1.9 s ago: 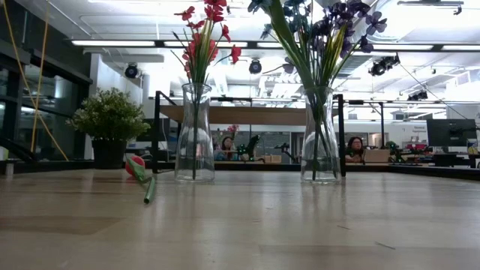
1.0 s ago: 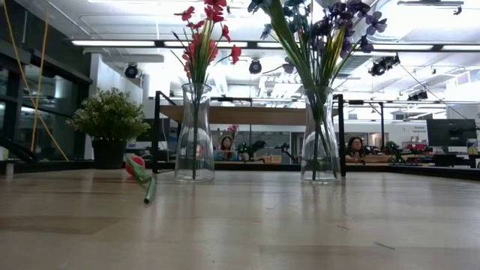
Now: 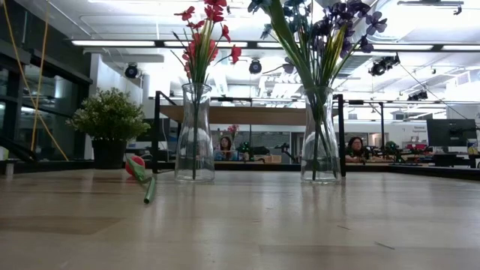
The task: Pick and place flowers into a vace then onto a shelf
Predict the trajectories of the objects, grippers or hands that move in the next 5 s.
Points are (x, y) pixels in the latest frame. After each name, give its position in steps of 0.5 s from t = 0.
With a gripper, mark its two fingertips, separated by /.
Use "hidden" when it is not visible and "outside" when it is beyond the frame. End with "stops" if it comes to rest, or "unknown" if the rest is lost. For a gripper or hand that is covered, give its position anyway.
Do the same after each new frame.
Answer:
bunch of red flowers: hidden hidden hidden hidden hidden hidden hidden hidden (146, 19) (165, 18) (179, 19)
robot's left gripper: outside outside outside outside outside outside outside (141, 0)/outside (155, 32)/(158, 29) (176, 30)/(179, 26) (191, 37)/(194, 34)

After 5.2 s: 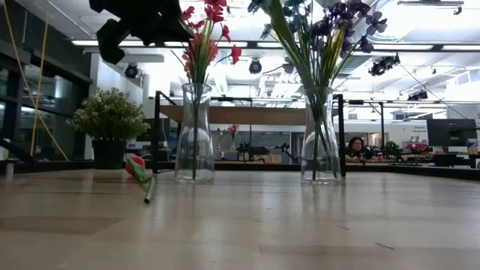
bunch of red flowers: (182, 21) (182, 22) (182, 25) (182, 30) (182, 32) (182, 34) (184, 36) (186, 39) (189, 43) (190, 48) (192, 53)
robot's left gripper: (192, 39)/(195, 36) (190, 42)/(194, 39) (193, 57)/(196, 55) (195, 70)/(198, 68) (194, 70)/(198, 68) (192, 71)/(199, 68) (194, 74)/(201, 71) (190, 72)/(203, 67) (189, 72)/(205, 67) (185, 68)/(200, 62) (174, 66)/(184, 57)

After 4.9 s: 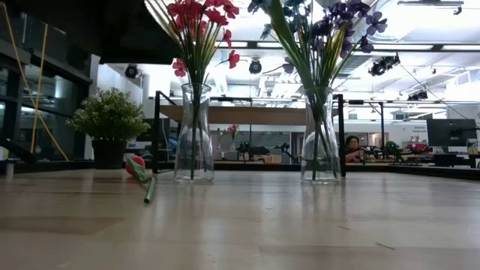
robot's left gripper: (176, 60)/(188, 53) (129, 111)/(135, 105) (142, 103)/(151, 93) (144, 101)/(155, 89) (151, 94)/(161, 82) (158, 85)/(166, 73) (122, 36)/(134, 26) (120, 48)/(135, 44) (141, 108)/(155, 106) (160, 111)/(173, 108) (157, 120)/(171, 117)

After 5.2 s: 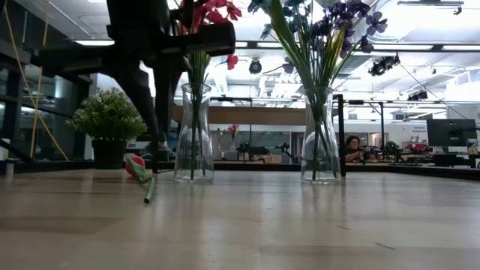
red tulip with green stem: (142, 175) (142, 175) (142, 175) (141, 176) (138, 176) (132, 174) (81, 156) (47, 90) (27, 100) (79, 62) (73, 65)
robot's left gripper: (157, 133)/(172, 131) (145, 141)/(165, 139) (129, 164)/(174, 160) (134, 193)/(171, 190) (135, 196)/(147, 196) (120, 197)/(126, 197) (45, 155)/(54, 156) outside outside outside outside

